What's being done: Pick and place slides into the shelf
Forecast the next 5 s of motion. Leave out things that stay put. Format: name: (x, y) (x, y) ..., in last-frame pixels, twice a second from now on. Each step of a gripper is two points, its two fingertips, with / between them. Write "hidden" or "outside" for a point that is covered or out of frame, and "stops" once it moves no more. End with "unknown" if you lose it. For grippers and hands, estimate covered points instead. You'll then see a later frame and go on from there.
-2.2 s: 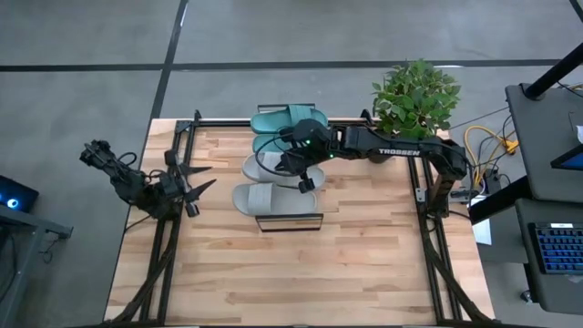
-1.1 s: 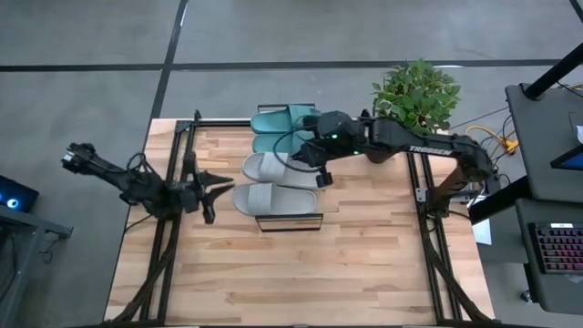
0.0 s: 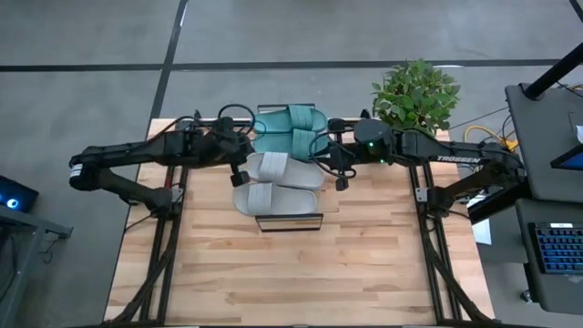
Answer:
robot's left gripper: (252, 150)/(252, 150) (246, 158)/(246, 158) (250, 166)/(250, 166) (259, 169)/(259, 169) (263, 174)/(263, 174) (264, 176)/(264, 176) (263, 175)/(263, 175) (257, 169)/(258, 174) (250, 158)/(251, 160) (239, 170)/(239, 170) (232, 183)/(232, 183)
robot's right gripper: (309, 158)/(309, 158) (309, 159)/(309, 159) (309, 161)/(309, 161) (310, 162)/(310, 162) (310, 163)/(310, 163) (310, 163)/(310, 163) (310, 163)/(310, 163) (310, 163)/(310, 163) (315, 161)/(315, 161) (322, 162)/(322, 162) (321, 164)/(321, 164)

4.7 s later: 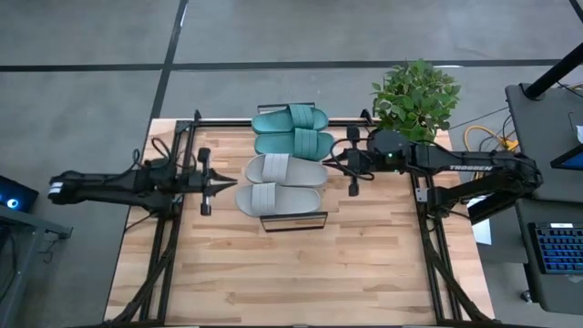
robot's left gripper: (236, 178)/(236, 178) (226, 183)/(227, 183) (229, 193)/(229, 194) (230, 197)/(230, 198) stops
robot's right gripper: (322, 163)/(322, 163) (321, 165)/(321, 165) (321, 165)/(321, 165) (319, 168)/(319, 168) (330, 185)/(330, 185) (354, 192)/(354, 192) (361, 192)/(361, 192) (367, 191)/(367, 191) (369, 199)/(369, 199) stops

